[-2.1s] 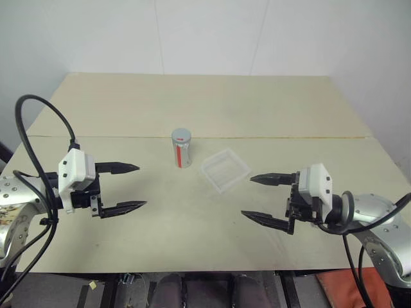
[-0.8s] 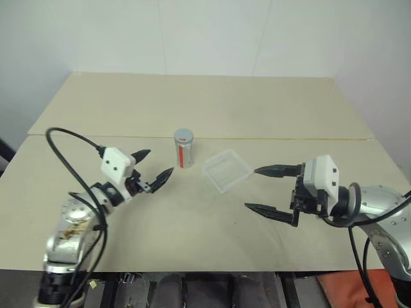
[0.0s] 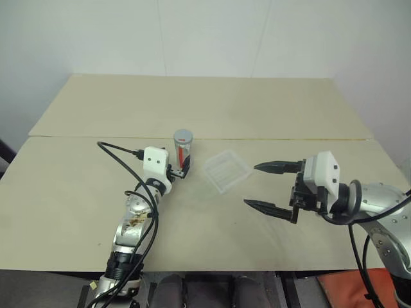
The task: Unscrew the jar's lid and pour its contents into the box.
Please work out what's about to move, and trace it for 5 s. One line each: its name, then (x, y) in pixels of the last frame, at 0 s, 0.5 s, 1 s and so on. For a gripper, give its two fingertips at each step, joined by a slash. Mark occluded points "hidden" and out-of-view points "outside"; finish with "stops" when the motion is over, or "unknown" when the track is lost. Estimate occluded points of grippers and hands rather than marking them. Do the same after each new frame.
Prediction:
silver jar with red stripe: (184, 151) (184, 151) (184, 151) (186, 151) (175, 142) (174, 150) (189, 157) (189, 160) (189, 160) (190, 168) (188, 178)
gray lid with red arrow: (184, 136) (184, 136) (184, 136) (185, 136) (174, 128) (170, 133) (187, 140) (187, 143) (187, 144) (188, 151) (186, 162)
left gripper: (163, 149)/(190, 155) (171, 144)/(198, 149) (173, 142)/(199, 146) (177, 142)/(194, 143) (168, 134)/(186, 137) (174, 140)/(184, 154) (190, 146)/(196, 163) (191, 149)/(198, 167) (191, 150)/(199, 168) (193, 157)/(200, 176) (193, 168)/(198, 189)
right gripper: (254, 167)/(243, 200) (254, 167)/(243, 200) (254, 168)/(243, 201) (254, 168)/(243, 201) (248, 161)/(236, 196) (215, 130)/(200, 160) (191, 122)/(173, 149) (188, 126)/(171, 152) (184, 128)/(170, 153) (178, 138)/(175, 162) (174, 146)/(184, 176)

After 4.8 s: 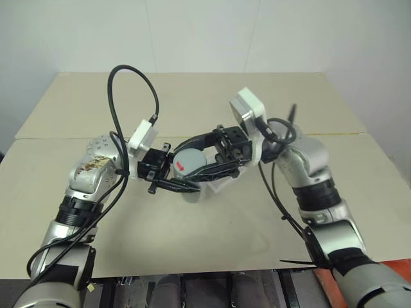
silver jar with red stripe: (191, 179) (182, 177) (181, 169) (182, 166) (182, 166) (181, 165) (178, 165) (181, 162) stops
gray lid with red arrow: (190, 162) (180, 161) (178, 153) (180, 148) (180, 148) (179, 148) (176, 148) (179, 145) stops
left gripper: (196, 169)/(201, 190) (188, 167)/(192, 187) (185, 158)/(192, 176) (185, 155)/(192, 171) (185, 155)/(193, 171) (184, 154)/(192, 171) (182, 154)/(190, 171) (184, 151)/(192, 169) stops
right gripper: (173, 151)/(182, 178) (174, 138)/(186, 172) (179, 130)/(175, 161) (179, 127)/(164, 155) (179, 128)/(162, 155) (193, 130)/(177, 157) (211, 125)/(195, 149) (190, 126)/(175, 155) (180, 124)/(163, 153) (186, 126)/(171, 153) (197, 126)/(182, 153)

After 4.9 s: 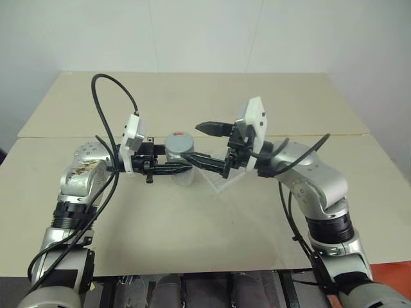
right gripper: (195, 127)/(180, 155) (205, 122)/(189, 148) (215, 120)/(198, 144) (197, 123)/(181, 149) (179, 124)/(163, 152) (179, 124)/(164, 152) (185, 124)/(169, 153) (180, 126)/(165, 156) (175, 126)/(161, 156) (172, 126)/(157, 155) (169, 129)/(159, 150)

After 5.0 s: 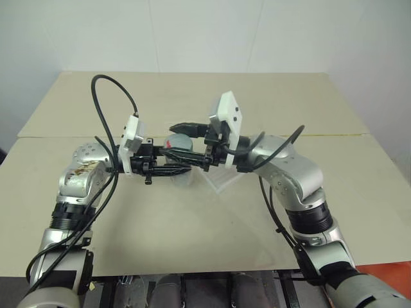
silver jar with red stripe: (180, 162) (180, 163) (180, 170) (177, 164) (178, 158) (181, 152) (187, 141) (213, 116) (231, 119) (217, 108) (191, 110)
gray lid with red arrow: (179, 144) (178, 145) (179, 146) (223, 131) (257, 141) (268, 169) (270, 171) (276, 173) (278, 174) (277, 173) (275, 173)
left gripper: (184, 151)/(192, 168) (183, 152)/(191, 169) (183, 159)/(191, 177) (181, 154)/(189, 171) (181, 147)/(191, 164) (184, 142)/(195, 158) (190, 132)/(200, 148) (220, 114)/(228, 120) (239, 121)/(246, 121) (221, 108)/(230, 104) (186, 107)/(202, 106)
right gripper: (169, 129)/(159, 150) (168, 130)/(158, 150) (168, 130)/(160, 152) (217, 117)/(204, 133) (255, 128)/(240, 137) (274, 155)/(255, 160) (275, 155)/(255, 168) (270, 158)/(258, 180) (270, 157)/(259, 181) (269, 156)/(257, 178) (268, 154)/(256, 176)

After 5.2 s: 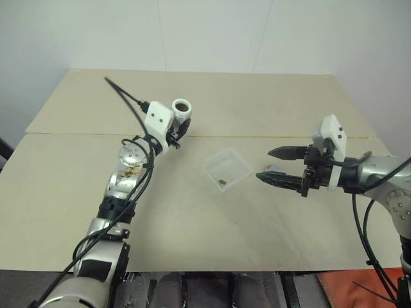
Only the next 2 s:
silver jar with red stripe: (180, 120) (178, 156) stops
left gripper: (173, 115)/(191, 119) (170, 148)/(188, 151) (161, 153)/(178, 165) (152, 158)/(168, 179) (146, 160)/(160, 187)
right gripper: (267, 153)/(256, 175) (266, 153)/(254, 174) (266, 155)/(254, 177) (265, 158)/(253, 180) (266, 162)/(254, 184)

